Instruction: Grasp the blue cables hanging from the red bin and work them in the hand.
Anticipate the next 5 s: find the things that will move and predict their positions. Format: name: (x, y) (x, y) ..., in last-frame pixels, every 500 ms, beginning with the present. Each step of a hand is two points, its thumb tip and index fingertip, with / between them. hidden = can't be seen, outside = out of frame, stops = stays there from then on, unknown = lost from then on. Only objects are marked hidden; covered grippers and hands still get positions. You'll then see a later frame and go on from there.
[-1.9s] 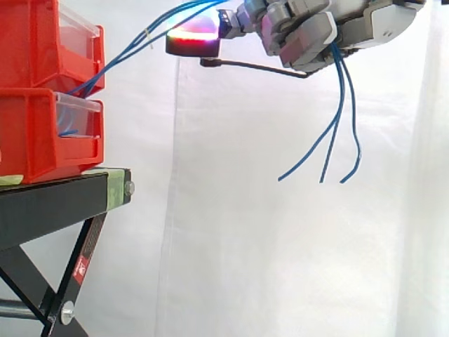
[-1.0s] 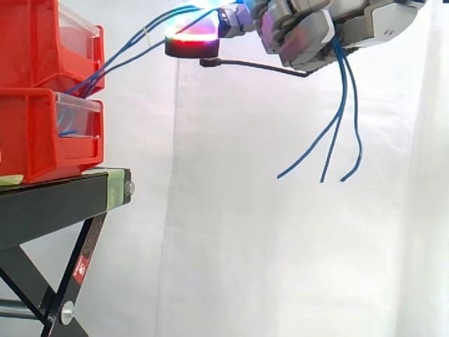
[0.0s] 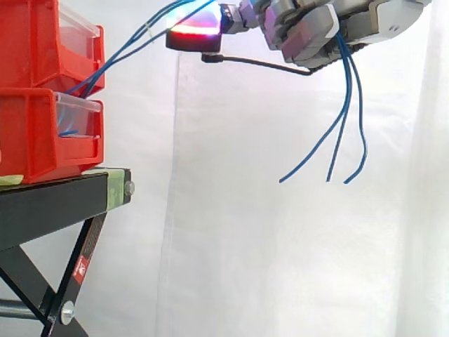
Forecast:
blue cable bundle: (245, 71) (246, 71) (246, 69) (246, 68) (246, 66) (246, 65) (246, 66) (249, 65) stops
grey robot hand: (193, 15)/(190, 0) (193, 14)/(190, 0) (194, 11)/(191, 0) (194, 6)/(192, 0) (194, 2)/(191, 0) (193, 0)/(190, 0) (193, 0)/(190, 0) (195, 0)/(192, 0) (192, 4)/(189, 0) (187, 10)/(185, 0) (191, 0)/(188, 0)

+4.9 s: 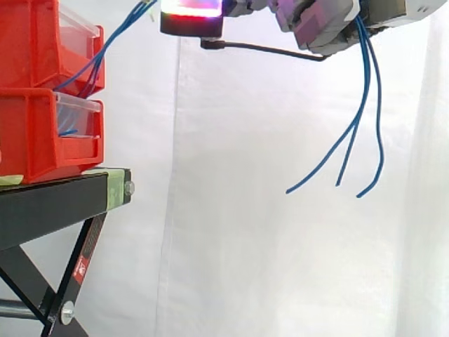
grey robot hand: (191, 0)/(188, 0) (192, 0)/(189, 0) (191, 8)/(189, 0) (193, 10)/(191, 0) (192, 8)/(190, 0) (192, 6)/(190, 0) (192, 7)/(190, 0) (193, 10)/(191, 0) (192, 9)/(191, 0) (192, 7)/(190, 0) (191, 2)/(189, 0)

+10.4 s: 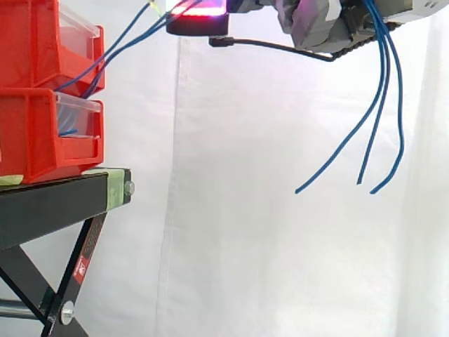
blue cable bundle: (264, 63) (264, 63) (264, 61) (262, 57) (259, 53) (256, 48) (253, 44) (255, 41) (264, 42) (268, 47) (270, 51)
clear plastic bin flap: (78, 115) (78, 115) (78, 115) (78, 115) (78, 115) (78, 115) (78, 115) (78, 115) (79, 114) (89, 128) (95, 137)
grey robot hand: (196, 0)/(194, 0) (197, 0)/(195, 0) (198, 0)/(197, 0) (199, 0)/(197, 0) (197, 0)/(196, 0) (194, 0)/(195, 0) (192, 0)/(194, 0) (194, 0)/(196, 0) (206, 0)/(208, 0) stops

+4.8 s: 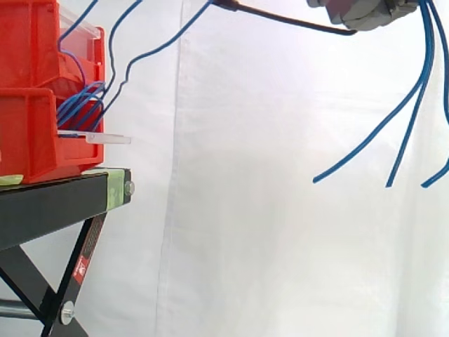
blue cable bundle: (270, 51) (270, 50) (274, 55) (278, 81) (273, 113) (277, 117) (282, 121) stops
clear plastic bin flap: (95, 137) (95, 137) (95, 137) (95, 137) (95, 137) (95, 138) (95, 138) (95, 139) (93, 143) (91, 150) (91, 150)
grey robot hand: (207, 0)/(206, 0) (207, 0)/(205, 0) (213, 0)/(211, 0) (223, 17)/(221, 3) (226, 48)/(224, 13) (232, 62)/(229, 27) (239, 71)/(234, 37) stops

